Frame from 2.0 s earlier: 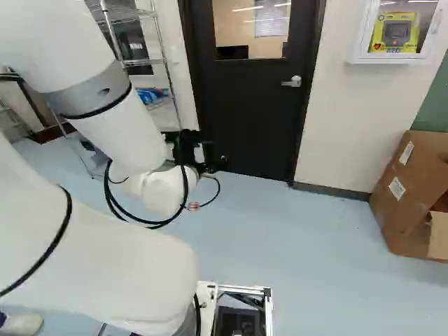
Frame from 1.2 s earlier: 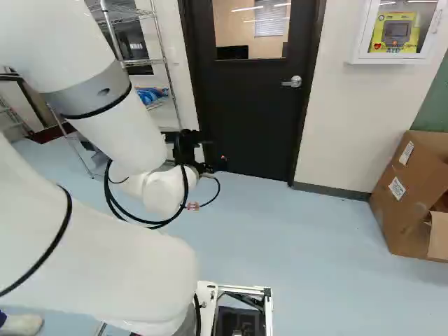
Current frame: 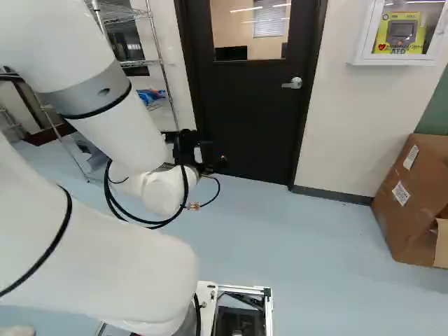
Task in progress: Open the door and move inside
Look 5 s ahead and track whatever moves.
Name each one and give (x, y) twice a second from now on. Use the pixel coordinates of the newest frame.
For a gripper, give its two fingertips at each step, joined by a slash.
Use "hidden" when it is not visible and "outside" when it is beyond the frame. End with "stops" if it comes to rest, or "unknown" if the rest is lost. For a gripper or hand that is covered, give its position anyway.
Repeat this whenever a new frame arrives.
black door with window and silver handle: (249, 84) (247, 85) (248, 88) (242, 90) (222, 92) (199, 94) (179, 96) (167, 99) (164, 101) (164, 104) (160, 104)

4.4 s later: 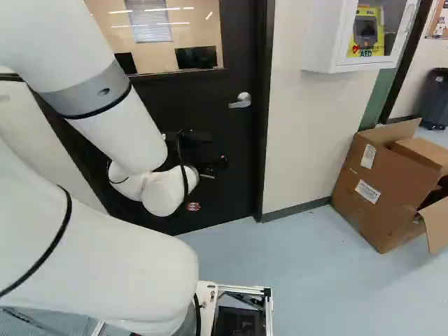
black door with window and silver handle: (165, 104) (161, 104) (157, 105) stops
black robot gripper: (208, 144)/(227, 155) (208, 143)/(227, 154) (208, 142)/(227, 154) (209, 141)/(228, 153) (214, 134)/(233, 145) (219, 124)/(238, 134) (223, 112)/(242, 122) (223, 100)/(242, 108) (222, 87)/(240, 92) (221, 79)/(239, 82) (220, 74)/(237, 76)

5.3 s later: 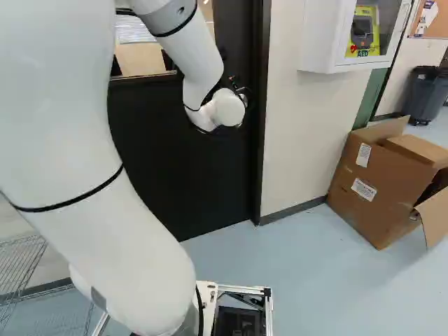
black robot gripper: (219, 74)/(237, 76) (219, 78)/(236, 80) (218, 84)/(235, 85) (222, 92)/(234, 94) (228, 100)/(233, 101) (231, 109)/(235, 110) (232, 116)/(236, 117) (232, 123)/(236, 124) (232, 122)/(236, 123) (228, 116)/(239, 118) (225, 109)/(240, 111)

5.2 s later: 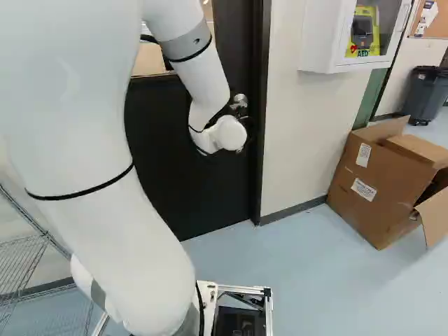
black robot gripper: (223, 106)/(241, 108) (223, 100)/(240, 102) (222, 94)/(239, 96) (223, 94)/(237, 96) (226, 97)/(236, 99) (232, 103)/(236, 104) (234, 110)/(238, 111) (236, 114)/(240, 116) (236, 116)/(240, 117) (234, 115)/(238, 117) (231, 114)/(235, 115)

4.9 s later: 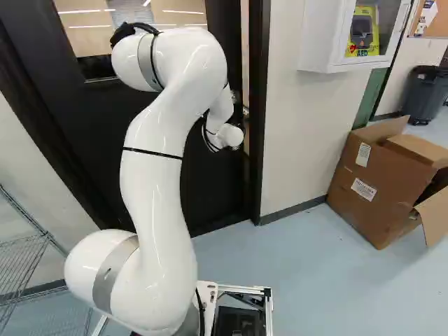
black robot gripper: (232, 114)/(236, 116) (229, 113)/(233, 114) (227, 112)/(231, 113) (224, 112)/(229, 113) (222, 112)/(228, 114) (218, 112)/(228, 114) (214, 112)/(229, 115) (212, 112)/(228, 116) (210, 112)/(227, 116) (209, 113)/(226, 117) (210, 114)/(227, 120)

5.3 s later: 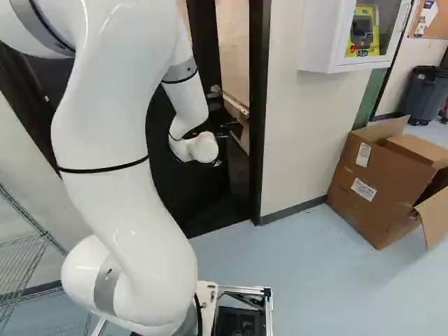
black door with window and silver handle: (145, 99) (145, 99) (145, 99) (145, 99) (145, 99) (145, 99) (139, 101) (140, 104) (141, 106) stops
black robot gripper: (211, 116)/(228, 122) (213, 121)/(231, 128) (215, 125)/(233, 133) (216, 128)/(235, 137) stops

